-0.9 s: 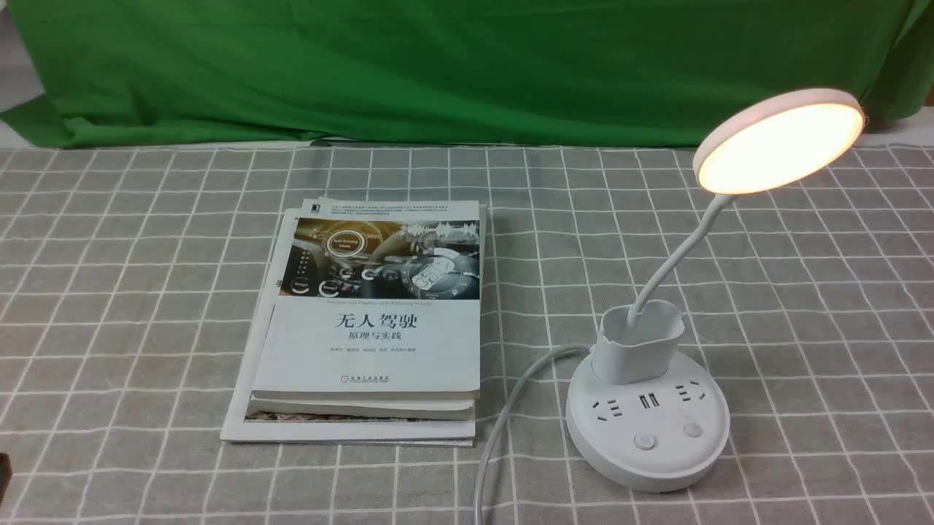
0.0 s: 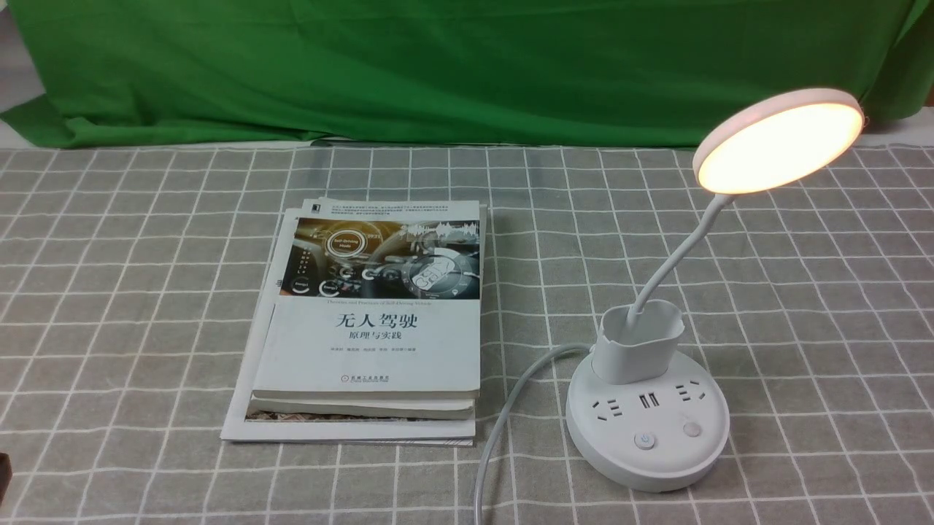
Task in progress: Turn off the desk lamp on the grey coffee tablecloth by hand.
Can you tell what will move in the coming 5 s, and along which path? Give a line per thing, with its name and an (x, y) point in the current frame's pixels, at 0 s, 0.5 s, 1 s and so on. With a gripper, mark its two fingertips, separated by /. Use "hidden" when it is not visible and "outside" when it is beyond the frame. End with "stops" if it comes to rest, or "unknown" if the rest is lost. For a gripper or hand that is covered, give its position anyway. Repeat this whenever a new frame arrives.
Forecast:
robot's right gripper: outside outside outside outside (812, 444)/(820, 443) (712, 411)/(718, 408) (687, 427)/(690, 426) (687, 424)/(691, 423) (686, 422)/(690, 421) (691, 408)/(694, 407) (692, 418)/(696, 417)

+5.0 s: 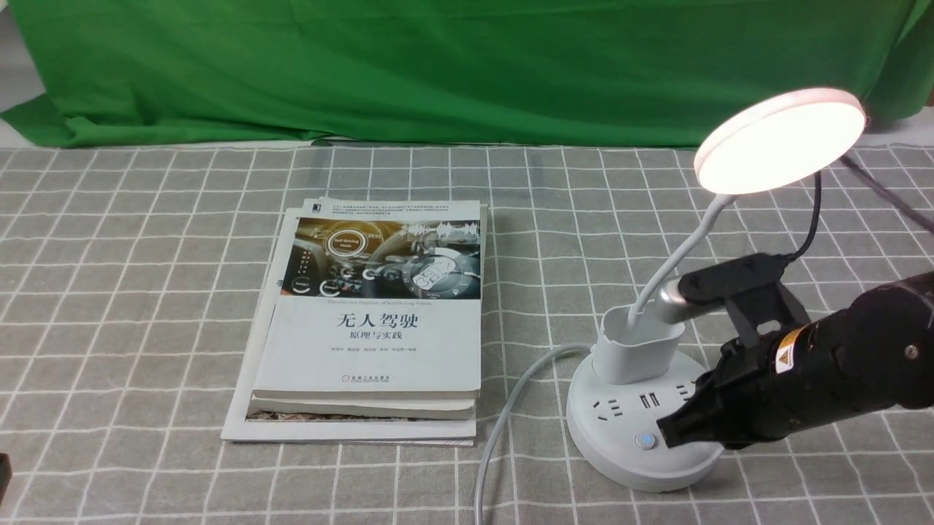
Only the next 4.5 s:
robot's right gripper: (692, 418)/(696, 417) (695, 391)/(700, 389) (685, 418)/(688, 416) (732, 368)/(736, 367) (830, 324)/(834, 323) (933, 243)/outside outside outside outside outside

